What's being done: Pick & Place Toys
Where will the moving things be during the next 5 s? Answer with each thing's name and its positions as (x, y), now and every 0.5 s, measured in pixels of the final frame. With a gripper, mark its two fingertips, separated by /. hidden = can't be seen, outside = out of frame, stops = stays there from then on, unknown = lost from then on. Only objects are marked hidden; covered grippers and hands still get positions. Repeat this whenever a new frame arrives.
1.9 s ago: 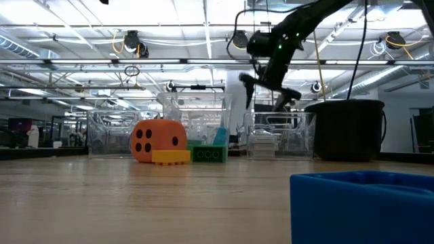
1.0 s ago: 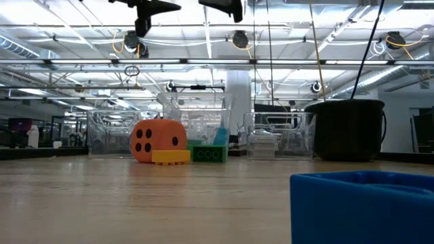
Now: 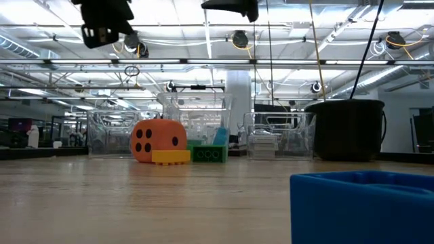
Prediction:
dark green toy brick: (209, 155) (209, 155) (209, 155) (209, 155) (209, 155) (209, 155) (208, 155) (208, 155) (212, 156) (216, 156) (219, 157)
robot's left gripper: (133, 33)/(133, 20) (124, 25)/(124, 13) (142, 32)/(144, 23) (157, 30)/(161, 20) (158, 31)/(161, 22) (160, 35)/(163, 26) (159, 35)/(162, 25) (159, 34)/(162, 24) stops
robot's right gripper: outside/(203, 5) outside/(229, 34) (219, 80)/(239, 96) (206, 122)/(227, 126) (206, 128)/(226, 132) (205, 145)/(223, 145) (206, 144)/(223, 145) (209, 146)/(219, 148) (210, 148)/(214, 150) (194, 133)/(195, 134) (174, 78)/(179, 92)

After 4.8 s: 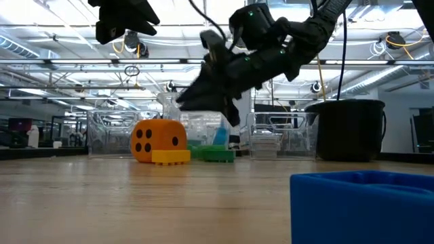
robot's left gripper: (156, 33)/(159, 23) (156, 34)/(159, 24) (160, 37)/(162, 29) (160, 39)/(163, 31) (160, 39)/(162, 31) (160, 39)/(163, 31) (160, 39)/(163, 30) (160, 38)/(162, 29) (160, 38)/(162, 29) (160, 38)/(162, 30) (173, 4)/outside
robot's right gripper: (178, 102)/(181, 108) (189, 88)/(194, 101) (199, 114)/(205, 117) (216, 133)/(221, 133) (229, 139)/(229, 139) (224, 155)/(224, 155) (211, 141)/(211, 141) (208, 131)/(208, 131) (208, 148)/(208, 148) (194, 139)/(194, 139) (182, 100)/(182, 100)

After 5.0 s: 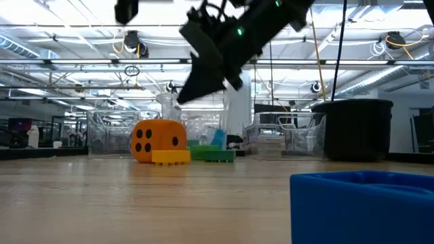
robot's left gripper: (173, 4)/outside outside outside outside stops
robot's right gripper: (182, 100)/(182, 100) (163, 90)/(163, 90) (180, 126)/(180, 126) (174, 102)/(174, 102) (210, 134)/(210, 134) (211, 135)/(211, 135) (214, 138)/(214, 138) (216, 150)/(216, 150) (197, 119)/(197, 119) (180, 78)/(181, 80) (174, 58)/(179, 78)

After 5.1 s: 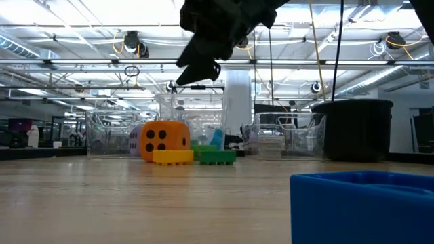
dark green toy brick: (218, 158) (218, 158) (214, 158) (212, 157) (212, 157) (212, 157) (212, 158) (212, 159) (174, 91) hidden hidden
robot's right gripper: (179, 62)/(180, 80) (200, 120)/(199, 123) (217, 154)/(218, 151) (206, 133)/(209, 132) (211, 140)/(213, 138) (212, 146)/(214, 144) (215, 154)/(217, 152) (214, 153)/(215, 153) (177, 87)/(181, 95) outside outside

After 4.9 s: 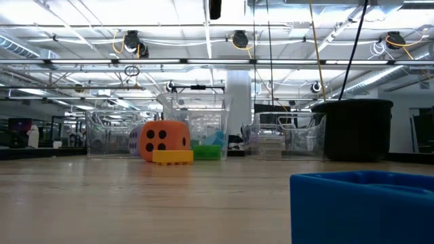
dark green toy brick: hidden hidden hidden hidden hidden hidden (202, 46) (202, 72) (203, 116) (205, 138) (207, 147)
robot's left gripper: outside outside outside outside outside outside (209, 13)/(213, 6) (211, 86)/(216, 82) (207, 124)/(211, 122) (205, 131)/(209, 129) (210, 114)/(218, 110)
robot's right gripper: outside outside outside outside outside outside outside/(226, 9) (269, 31)/(272, 51) (273, 44)/(277, 60) (273, 43)/(277, 60) (270, 36)/(274, 54)

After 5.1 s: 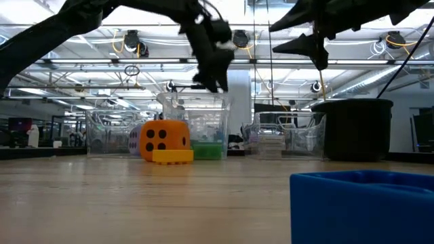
blue toy brick: (366, 211) (366, 211) (366, 211) (366, 211) (366, 211) (366, 211) (366, 211) (366, 211) (366, 211) (287, 182) (277, 173)
robot's left gripper: (216, 100)/(224, 94) (217, 14)/(221, 2) outside outside outside outside outside outside outside outside outside
robot's right gripper: (269, 32)/(273, 50) (266, 19)/(269, 38) (266, 10)/(269, 31) outside/(261, 2) outside (286, 17)/(263, 82) (344, 99)/(295, 130) (361, 57)/(290, 109) (342, 151)/(281, 162) (273, 169)/(269, 159) (226, 98)/(236, 101)

